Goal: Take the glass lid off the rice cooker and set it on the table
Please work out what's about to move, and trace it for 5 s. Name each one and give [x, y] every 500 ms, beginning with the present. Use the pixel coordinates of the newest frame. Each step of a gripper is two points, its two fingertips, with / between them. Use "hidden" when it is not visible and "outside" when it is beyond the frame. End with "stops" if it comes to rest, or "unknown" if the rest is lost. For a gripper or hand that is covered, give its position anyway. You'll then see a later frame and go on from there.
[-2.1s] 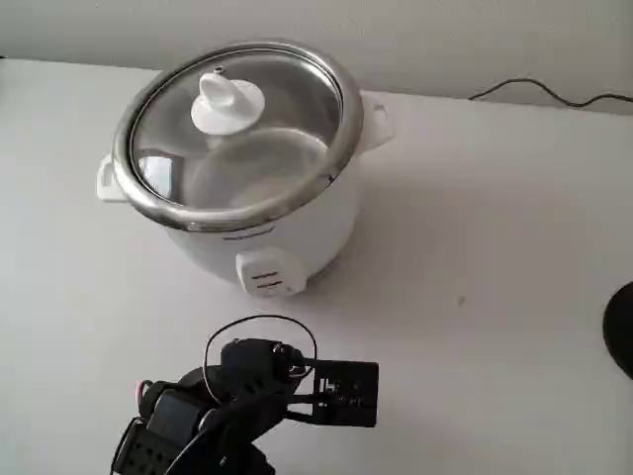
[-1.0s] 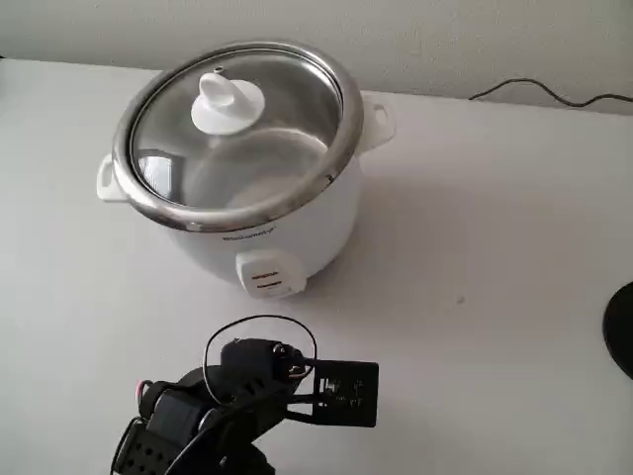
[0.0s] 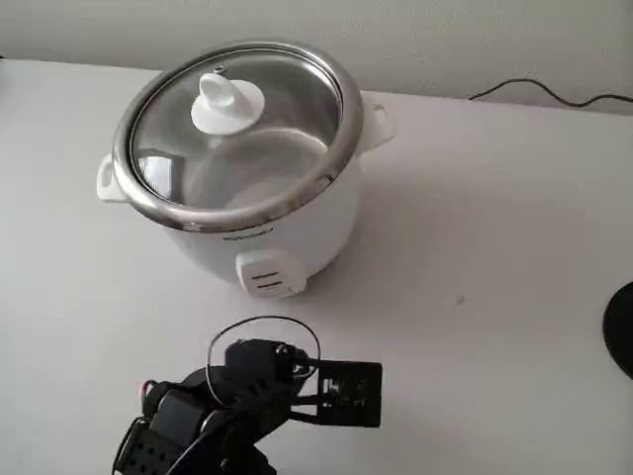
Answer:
glass lid with white knob: [235, 128] [235, 128] [235, 128] [235, 128] [235, 128] [230, 112] [248, 96] [398, 164] [493, 253] [464, 273] [458, 274]
gripper: [311, 363]/[312, 363] [313, 275]/[298, 239] [175, 101]/[135, 31] [184, 89]/[165, 25] [232, 72]/[216, 11] [235, 51]/[235, 49] outside [442, 58]/[442, 58] [517, 176]/[517, 176] [469, 195]/[469, 195] [467, 226]/[469, 208]

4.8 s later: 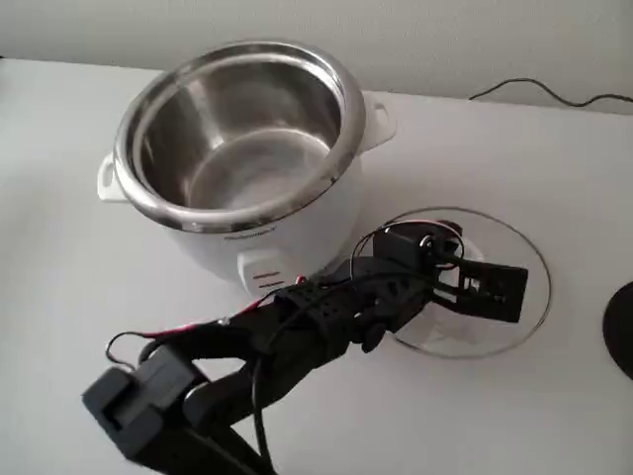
glass lid with white knob: [456, 282] [460, 262] stops
gripper: [470, 218]/[471, 215] [452, 235]/[452, 196] [461, 205]/[465, 164] [288, 184]/[276, 153] [276, 295]/[276, 294] [303, 359]/[303, 359] [307, 366]/[307, 363] stops

